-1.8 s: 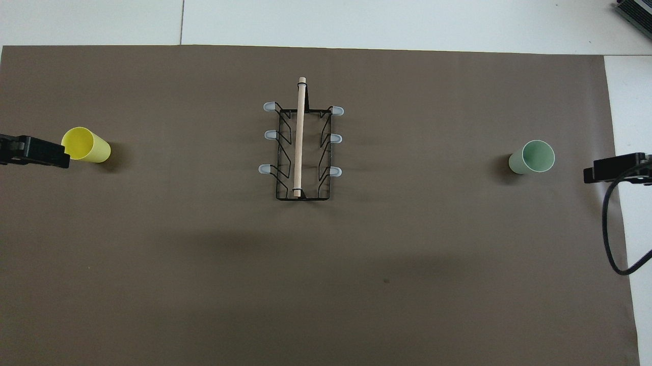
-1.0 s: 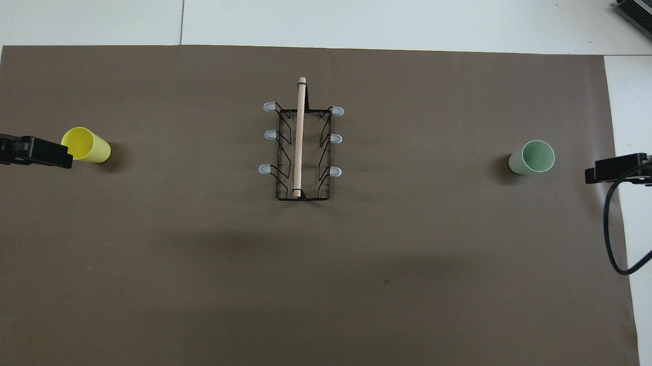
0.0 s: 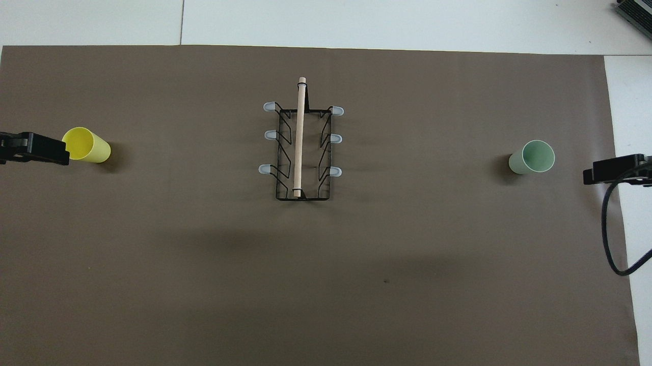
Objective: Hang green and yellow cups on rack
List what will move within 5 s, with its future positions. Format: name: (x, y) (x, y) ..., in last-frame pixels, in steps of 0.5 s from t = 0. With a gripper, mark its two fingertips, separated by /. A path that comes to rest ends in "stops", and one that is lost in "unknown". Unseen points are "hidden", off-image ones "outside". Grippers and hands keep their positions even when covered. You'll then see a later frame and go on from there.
robot's left gripper: (63, 157)/(4, 157) (50, 128)/outside (42, 113)/(2, 138) (43, 109)/(20, 147) (44, 109)/(35, 148) (36, 118)/(39, 155) (55, 135)/(62, 168) (67, 141)/(79, 172) (67, 147)/(86, 175) (67, 142)/(87, 168) (78, 142)/(99, 166)
robot's right gripper: (645, 180)/(589, 178) (629, 175)/(576, 173) (586, 171)/(537, 171) (551, 167)/(505, 172) (544, 165)/(503, 182) (554, 173)/(521, 201) (563, 173)/(537, 209) (556, 169)/(536, 206) (554, 170)/(540, 207) (541, 155)/(535, 193) (529, 147)/(529, 185)

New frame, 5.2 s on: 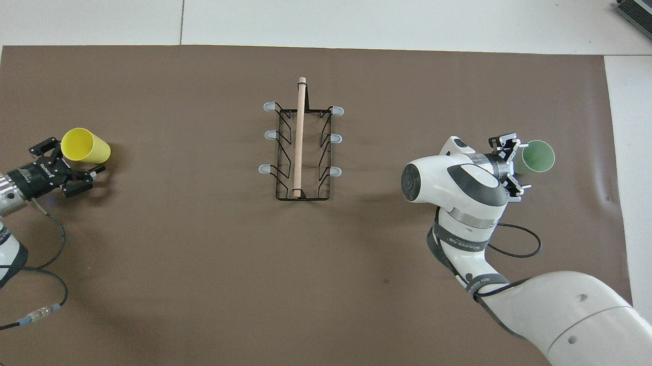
yellow cup: (86, 144) (86, 144) (87, 145) (82, 140) (62, 122) (51, 119) (59, 110) (85, 105) (124, 109) (188, 125) (216, 137)
robot's left gripper: (80, 140)/(101, 165) (83, 137)/(105, 164) (85, 134)/(106, 161) (82, 128)/(98, 150) (62, 110)/(80, 134) (52, 105)/(68, 132) (64, 92)/(77, 123) (85, 86)/(91, 119) (123, 88)/(119, 121) (186, 103)/(173, 133) (217, 118)/(196, 142)
robot's right gripper: (525, 146)/(527, 183) (519, 146)/(522, 183) (512, 148)/(517, 183) (503, 147)/(511, 181) (511, 146)/(520, 180) (515, 148)/(527, 180) (517, 148)/(530, 179) (521, 146)/(536, 178) (521, 145)/(537, 176) (525, 148)/(537, 171) (525, 148)/(536, 170)

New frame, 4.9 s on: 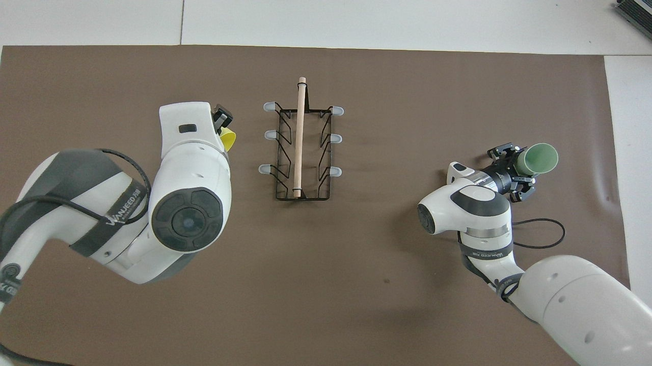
yellow cup: (216, 136) (220, 144) (231, 152) (248, 164) (265, 176) stops
green cup: (537, 160) (538, 157) (545, 156) (537, 159) (494, 162) (482, 162) (461, 155) (443, 143) (437, 129) (423, 136) (394, 146)
robot's left gripper: (212, 116)/(193, 142) (230, 130)/(207, 152) (241, 137)/(215, 157) (260, 150)/(233, 168) (275, 160)/(248, 177) (286, 162)/(250, 184) (272, 152)/(233, 175) (223, 127)/(177, 141) (168, 131)/(114, 133) (109, 130)/(52, 127) (84, 136)/(25, 128)
robot's right gripper: (526, 148)/(537, 170) (527, 145)/(537, 168) (533, 143)/(539, 169) (526, 148)/(524, 176) (493, 148)/(484, 177) (482, 147)/(468, 176) (460, 142)/(443, 171) (439, 131)/(423, 162) (433, 112)/(417, 145) (417, 116)/(400, 149) (387, 125)/(369, 156)

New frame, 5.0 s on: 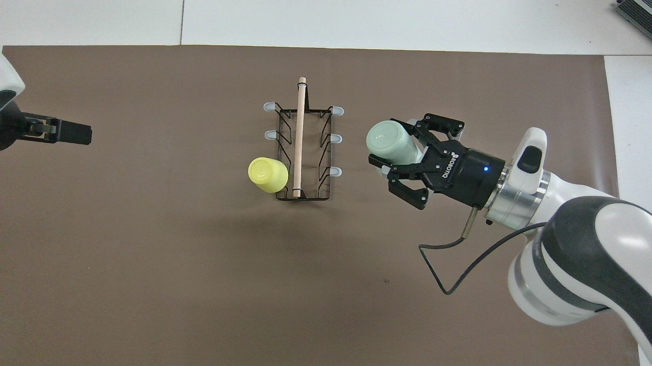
green cup: (394, 145) (370, 153) (350, 159) (341, 163) (338, 164) (333, 165) (328, 167) (329, 171) stops
robot's left gripper: (84, 135)/(25, 128) (78, 153)/(20, 145) (79, 162)/(22, 154) (82, 164)/(26, 157) (76, 166)/(21, 159) stops
robot's right gripper: (388, 125)/(370, 156) (360, 134)/(343, 162) (347, 141)/(329, 168) (338, 145)/(321, 171) (337, 145)/(320, 170) (329, 147)/(313, 172) (326, 149)/(310, 173) (333, 146)/(310, 180) (339, 148)/(315, 179) (342, 141)/(317, 174) (346, 130)/(322, 166)

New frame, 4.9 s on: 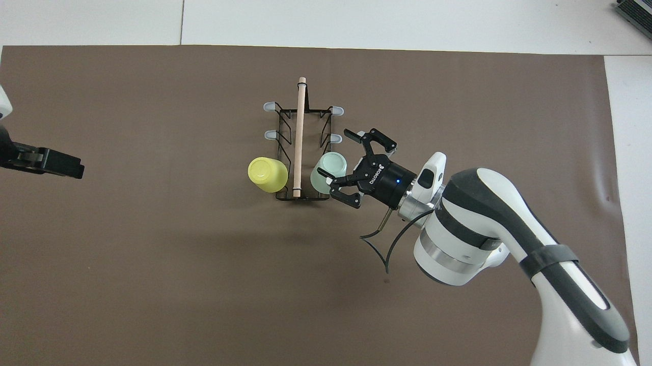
robot's right gripper: (344, 133)/(320, 168) (352, 118)/(329, 157) (374, 109)/(355, 152) (396, 109)/(385, 153) (422, 120)/(422, 162) (457, 137)/(470, 177) (495, 150)/(518, 187) (525, 155)/(537, 201) (532, 160)/(519, 204) (562, 175)/(526, 203) (570, 184)/(524, 195)

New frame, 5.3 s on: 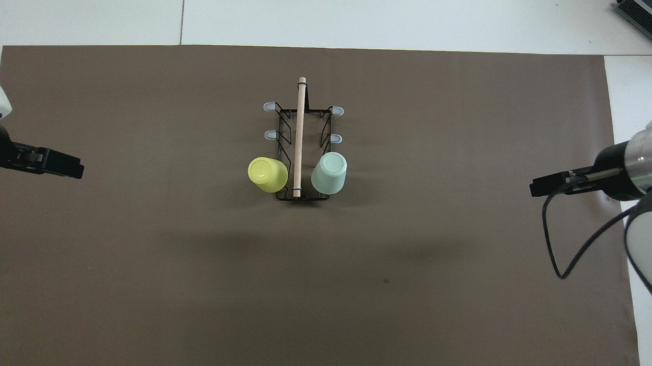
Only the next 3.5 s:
robot's right gripper: (585, 184)/(536, 190) (617, 189)/(564, 194) (631, 202)/(577, 206) (649, 188)/(595, 187) (639, 188)/(586, 186) stops

